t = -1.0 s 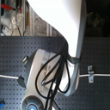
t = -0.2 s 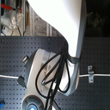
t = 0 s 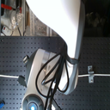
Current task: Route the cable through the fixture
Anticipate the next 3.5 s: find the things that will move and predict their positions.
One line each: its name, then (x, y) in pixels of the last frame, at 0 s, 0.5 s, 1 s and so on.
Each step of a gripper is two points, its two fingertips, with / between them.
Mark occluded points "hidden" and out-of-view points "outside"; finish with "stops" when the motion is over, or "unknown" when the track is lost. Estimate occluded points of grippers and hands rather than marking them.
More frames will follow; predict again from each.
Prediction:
white cable: (56, 74) (55, 71) (55, 69) (55, 68) (54, 67) stops
robot gripper: (48, 78)/(47, 81) (45, 75)/(44, 78) (42, 72)/(40, 75) (40, 70)/(39, 73) (37, 67)/(36, 70) (34, 66)/(32, 69) (32, 65)/(30, 68) (30, 64)/(28, 67)

